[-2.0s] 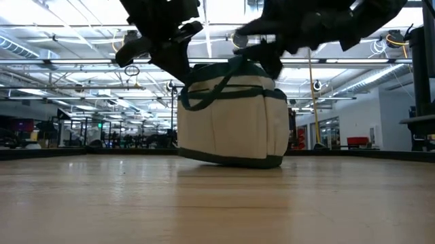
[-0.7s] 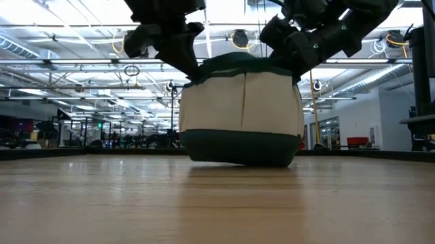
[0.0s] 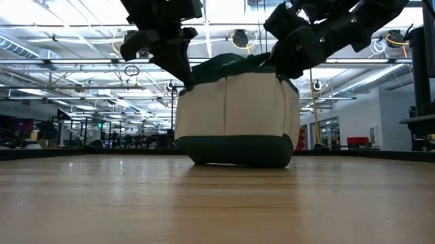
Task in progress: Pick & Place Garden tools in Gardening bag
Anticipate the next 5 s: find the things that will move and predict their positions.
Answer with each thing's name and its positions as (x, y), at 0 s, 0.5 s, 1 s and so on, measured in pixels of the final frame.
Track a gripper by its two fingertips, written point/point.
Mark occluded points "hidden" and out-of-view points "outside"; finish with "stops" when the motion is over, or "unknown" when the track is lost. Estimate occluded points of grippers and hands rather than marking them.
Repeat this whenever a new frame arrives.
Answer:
beige and green gardening bag: (237, 113) (239, 114) (236, 115) (235, 115) (236, 115) (238, 115) (240, 115) (240, 115) (244, 116) (248, 116) (249, 116)
robot's left gripper: (193, 83)/(193, 84) (191, 84)/(188, 86) (190, 58)/(187, 60) (218, 53)/(215, 52) (229, 87)/(224, 90) (234, 83)/(234, 83) (229, 72)/(228, 72) (174, 86)/(172, 87) (186, 105)/(181, 108) (197, 96)/(196, 96) (207, 86)/(207, 87)
robot's right gripper: (250, 83)/(248, 85) (252, 71)/(249, 74) (258, 40)/(253, 45) (274, 42)/(265, 49) (281, 56)/(271, 61) (274, 60)/(267, 63) (275, 62)/(268, 65) (276, 63)/(270, 67) (274, 57)/(268, 62) (274, 58)/(269, 63) (274, 62)/(269, 66)

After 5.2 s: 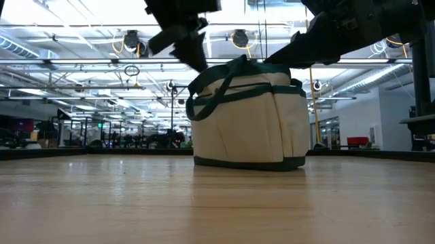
beige and green gardening bag: (249, 116) (249, 116) (249, 116) (248, 116) (248, 116) (248, 116) (248, 116) (245, 116) (228, 114) (235, 115) (239, 115)
robot's left gripper: (207, 77)/(207, 78) (204, 73)/(207, 69) (197, 94)/(201, 92) (202, 98)/(202, 97) (201, 97)/(202, 96) (200, 95)/(205, 90) (201, 96)/(203, 92) (198, 105)/(199, 105) (202, 72)/(202, 72) (211, 68)/(211, 68) (215, 70)/(215, 70)
robot's right gripper: (274, 62)/(269, 66) (275, 64)/(270, 68) (276, 65)/(270, 68) (274, 61)/(269, 65) (263, 59)/(259, 62) (261, 62)/(258, 65) (263, 66)/(259, 69) (262, 66)/(259, 68) (263, 67)/(259, 69) (245, 20)/(246, 27) (228, 51)/(228, 53)

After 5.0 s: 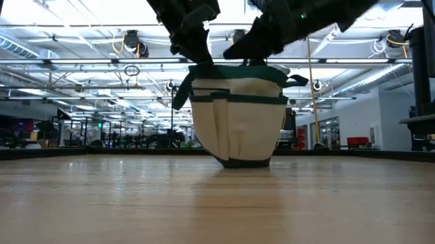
robot's left gripper: (215, 70)/(215, 70) (215, 69)/(215, 69) (215, 70)/(215, 70) (200, 82)/(201, 81) (185, 43)/(186, 43) (137, 25)/(137, 23) (106, 13)/(106, 13) (98, 29)/(98, 29) (107, 50)/(106, 49) stops
robot's right gripper: (228, 51)/(228, 53) (228, 86)/(228, 86) (231, 98)/(231, 98) (240, 79)/(240, 80) (256, 22)/(256, 23) outside (334, 0)/(334, 1) (349, 8)/(348, 8) (353, 24)/(352, 24) (349, 37)/(349, 37) (349, 45)/(349, 45)

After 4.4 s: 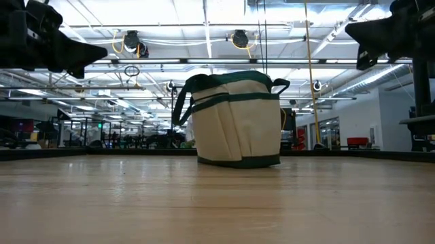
robot's right gripper: (349, 38)/(349, 38) (349, 44)/(349, 45) (349, 45)/(349, 45) (349, 45)/(349, 45) (349, 46)/(349, 46) (346, 48)/(346, 48) stops

